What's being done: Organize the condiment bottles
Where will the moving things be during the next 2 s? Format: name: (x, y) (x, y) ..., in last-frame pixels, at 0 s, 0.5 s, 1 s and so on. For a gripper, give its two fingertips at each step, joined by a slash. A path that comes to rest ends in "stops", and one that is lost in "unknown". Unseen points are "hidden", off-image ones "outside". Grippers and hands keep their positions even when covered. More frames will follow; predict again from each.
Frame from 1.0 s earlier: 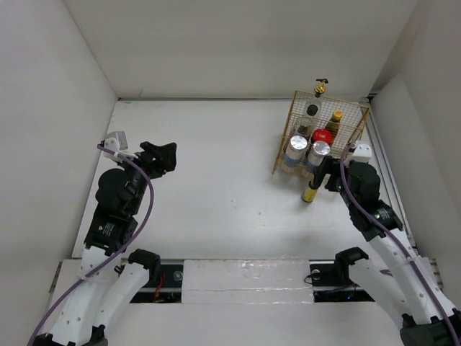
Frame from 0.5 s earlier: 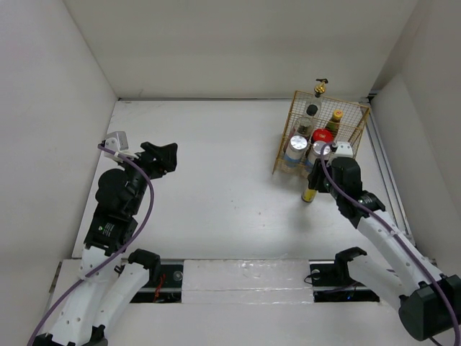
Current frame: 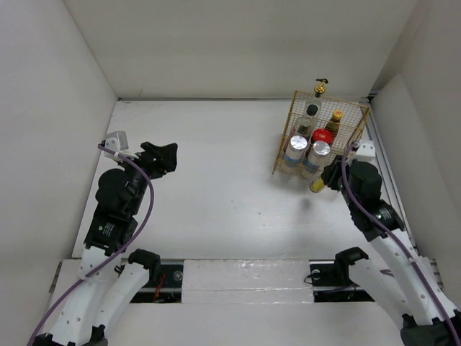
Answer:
small yellow-label bottle: (321, 183) (328, 175) (335, 167) stops
robot's left gripper: (155, 148)/(175, 143) (155, 148)/(175, 143) (156, 148)/(177, 143) (159, 148)/(179, 143) (162, 149)/(185, 143)
robot's right gripper: (326, 167)/(334, 168) (343, 145)/(352, 147) (345, 143)/(354, 145) (339, 143)/(355, 148) (332, 124)/(352, 128)

